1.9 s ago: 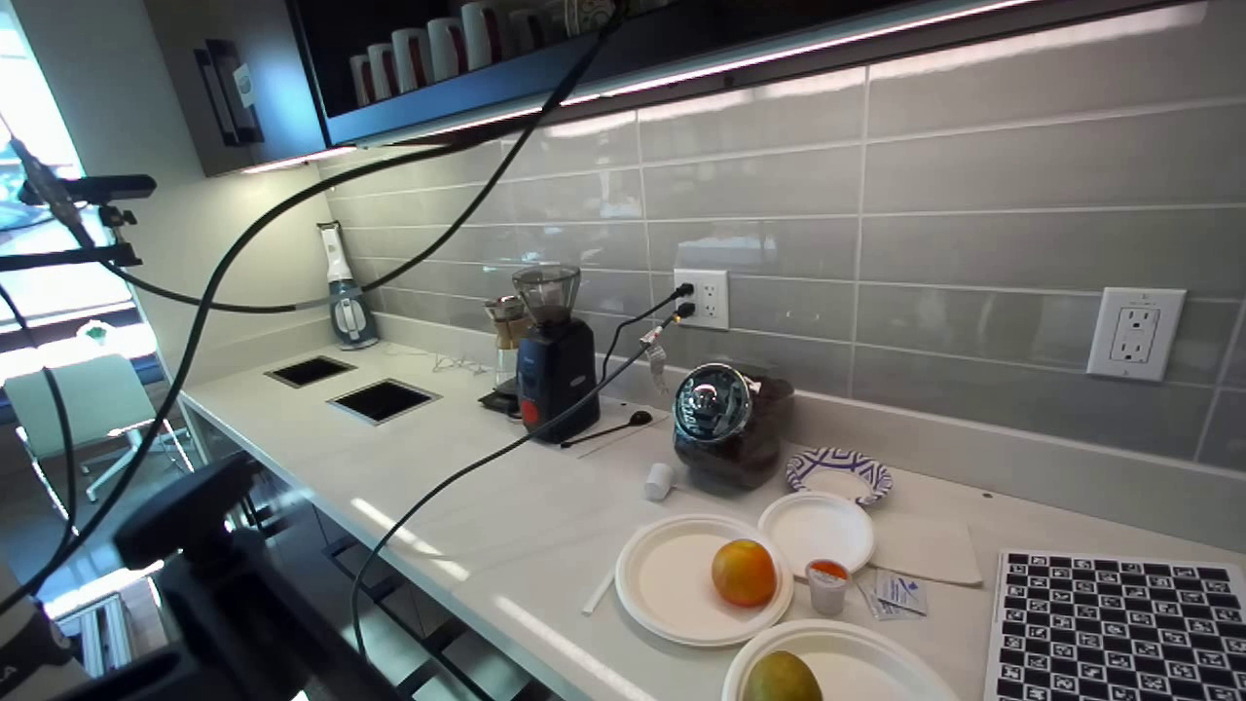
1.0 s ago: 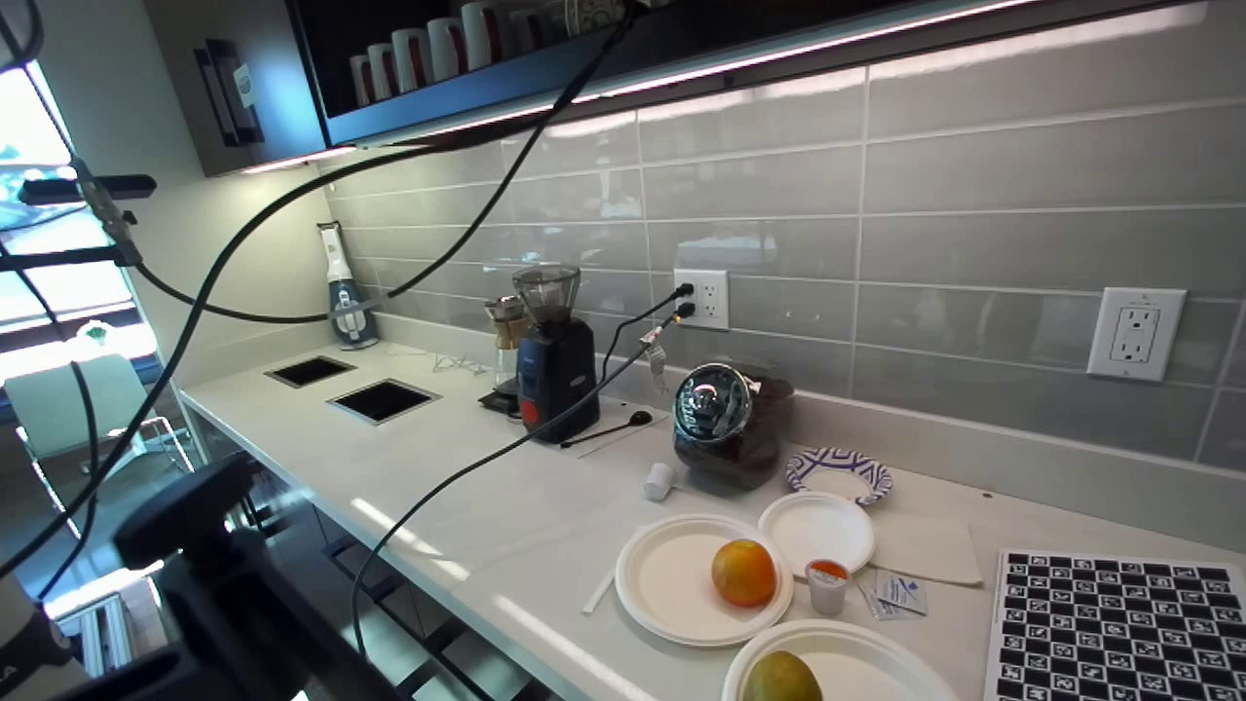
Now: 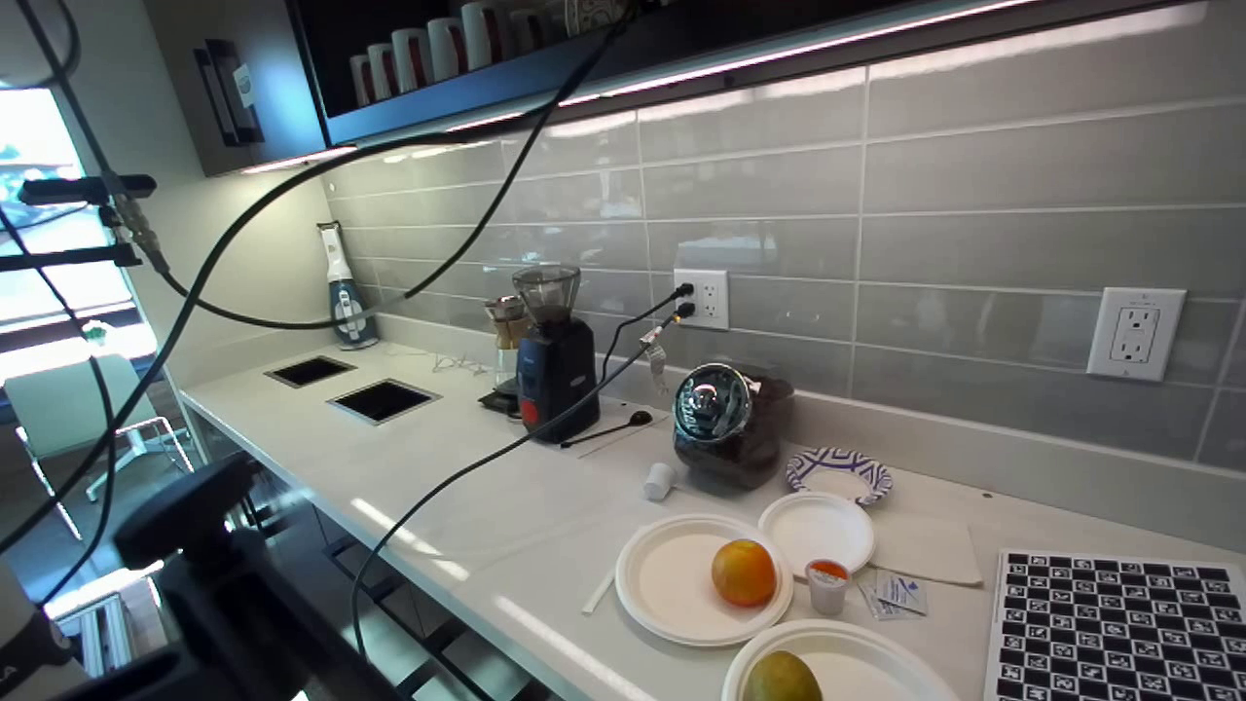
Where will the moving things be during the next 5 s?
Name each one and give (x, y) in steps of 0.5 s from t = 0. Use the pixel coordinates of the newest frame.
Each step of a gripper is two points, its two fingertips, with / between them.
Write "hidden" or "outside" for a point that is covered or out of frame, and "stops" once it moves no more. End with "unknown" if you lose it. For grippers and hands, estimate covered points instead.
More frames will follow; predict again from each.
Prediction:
gripper: outside/(656, 8) outside/(658, 17) outside/(662, 23) outside outside outside outside outside outside outside outside

